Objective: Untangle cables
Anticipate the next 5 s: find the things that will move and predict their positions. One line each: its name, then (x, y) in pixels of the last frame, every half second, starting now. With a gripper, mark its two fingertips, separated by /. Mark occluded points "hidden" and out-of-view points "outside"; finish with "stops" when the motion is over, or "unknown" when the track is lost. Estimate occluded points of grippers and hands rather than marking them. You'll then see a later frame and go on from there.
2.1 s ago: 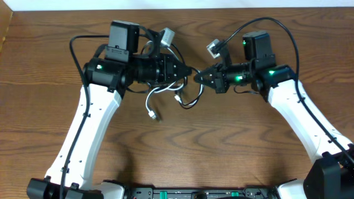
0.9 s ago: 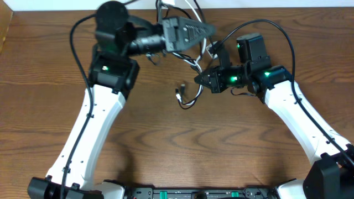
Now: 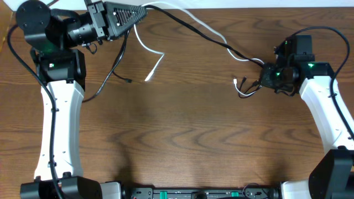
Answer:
white cable: (196, 39) (204, 42) (212, 59) (216, 72) (217, 81) (217, 83) (217, 83) (216, 84) (217, 77) (224, 60) (229, 61)
long black cable: (169, 47) (192, 45) (206, 63) (203, 80) (191, 94) (188, 97) (188, 97) (188, 97) (190, 96) (192, 95) (192, 95)
short black cable: (188, 43) (202, 42) (212, 61) (214, 75) (210, 83) (209, 84) (209, 84) (209, 84) (210, 84) stops
robot's left gripper: (143, 12)/(143, 12) (156, 23)/(156, 23) (168, 41)/(169, 40) (159, 87)/(164, 85) (145, 80)/(163, 80) (134, 70)/(157, 70) (122, 78)/(144, 71) (122, 79)/(144, 72) (122, 79)/(144, 72) (128, 61)/(151, 54) (184, 36)/(198, 39)
robot's right gripper: (264, 79)/(264, 79) (271, 83)/(271, 83) (271, 83)/(271, 83) (266, 83)/(274, 86) (251, 74)/(269, 78) (230, 60)/(244, 62) (192, 81)/(203, 78) (174, 97)/(180, 93) (181, 83)/(181, 83) (210, 11)/(210, 11) (218, 23)/(218, 23)

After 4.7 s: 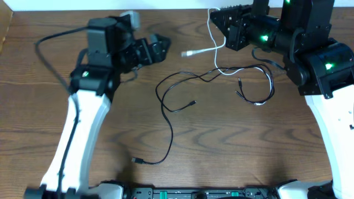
white cable: (227, 60) (230, 61) (233, 63) (235, 64) (236, 62) (228, 53) (205, 40) (179, 40) (160, 36) (155, 42) (147, 57)
long black cable: (192, 95) (192, 95) (192, 95) (192, 95) (192, 95) (183, 97) (163, 101) (162, 105) (160, 105) (158, 103) (154, 99)
short black cable: (213, 84) (213, 84) (213, 84) (213, 84) (213, 84) (202, 84) (179, 84) (176, 88) (173, 87) (175, 86) (185, 84)
robot's left gripper: (151, 43)/(172, 40) (193, 37)/(202, 43) (219, 51)/(223, 64) (217, 43)/(225, 55) (222, 43)/(222, 44) (195, 27)/(196, 28) (188, 12)/(189, 13) outside outside outside outside
robot's right gripper: (212, 18)/(212, 18) (223, 25)/(223, 25) (224, 26)/(224, 26) (221, 29)/(221, 29) (222, 28)/(222, 28) (258, 33)/(258, 33) (238, 42)/(256, 43) (213, 50)/(235, 50) (189, 61)/(208, 58) (181, 73)/(197, 72) (196, 71)/(213, 71)

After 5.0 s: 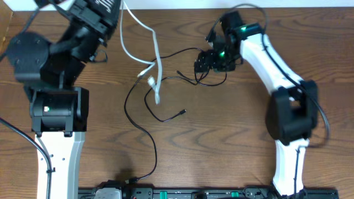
white cable: (147, 58) (143, 75) (148, 74) (153, 75) (161, 68) (226, 37) (309, 42) (337, 51) (339, 55) (336, 60) (337, 60)
robot's left gripper: outside (126, 14)/(126, 13) (128, 27)/(128, 26) (128, 29)/(128, 28) (128, 41)/(131, 27) (126, 49)/(137, 37) (126, 50)/(139, 37) (128, 51)/(141, 37) (128, 52)/(142, 38) (128, 56)/(145, 46) (141, 70)/(162, 68)
robot's right gripper: (196, 69)/(214, 69) (193, 60)/(207, 50) (154, 72)/(161, 51) (148, 54)/(148, 53) (162, 39)/(162, 39) outside outside outside outside (333, 33)/outside (264, 23)/(287, 28)

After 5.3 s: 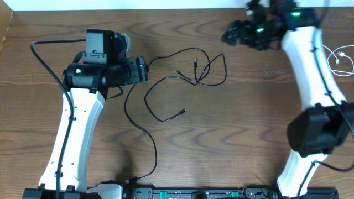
short black cable: (185, 84) (185, 84) (185, 82) (254, 57) (312, 72) (324, 93) (334, 98) (344, 104) (348, 106) stops
robot's left gripper: (127, 71)/(147, 68) (125, 74)/(146, 71) (125, 75)/(146, 71) (125, 75)/(146, 71) (125, 74)/(146, 71) (125, 73)/(146, 70) (126, 71)/(147, 68) (126, 71)/(147, 68) (123, 72)/(143, 68) (95, 84)/(114, 73) (98, 86)/(117, 75)
robot's right gripper: (220, 40)/(241, 44) (204, 60)/(214, 64) (213, 47)/(213, 47) outside outside outside outside outside (315, 35)/(332, 49) (202, 26)/(219, 30) (141, 60)/(155, 63)

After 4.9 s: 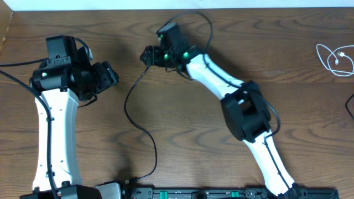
long black cable: (154, 98) (158, 97) (162, 95) (189, 70) (241, 36) (279, 29) (308, 40) (300, 34) stops
robot's left gripper: (98, 86)/(117, 75) (99, 87)/(117, 76) (99, 88)/(117, 77) (99, 86)/(117, 76) (98, 85)/(117, 75) (98, 83)/(116, 72) (98, 82)/(116, 70) (98, 81)/(116, 69) (99, 76)/(123, 66) stops
robot's right gripper: (142, 57)/(156, 60) (141, 60)/(153, 63) (145, 72)/(145, 72) (203, 13)/(203, 13) outside outside outside outside (275, 17)/(307, 23) (276, 66)/(313, 69) (282, 53)/(322, 55)

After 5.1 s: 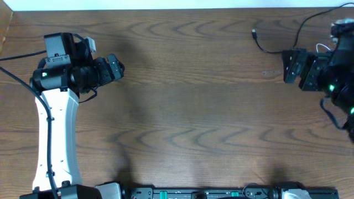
robot's left gripper: (99, 76)/(123, 66) (98, 76)/(123, 66) (98, 76)/(123, 66) (98, 76)/(123, 66) (98, 76)/(123, 66) (98, 77)/(122, 67) (86, 75)/(115, 66) (83, 90)/(116, 89) (99, 106)/(130, 108) (110, 109)/(139, 114) (107, 110)/(136, 114)
robot's right gripper: (284, 52)/(324, 54) (285, 81)/(321, 83) (274, 102)/(305, 103) (268, 110)/(297, 111) stops

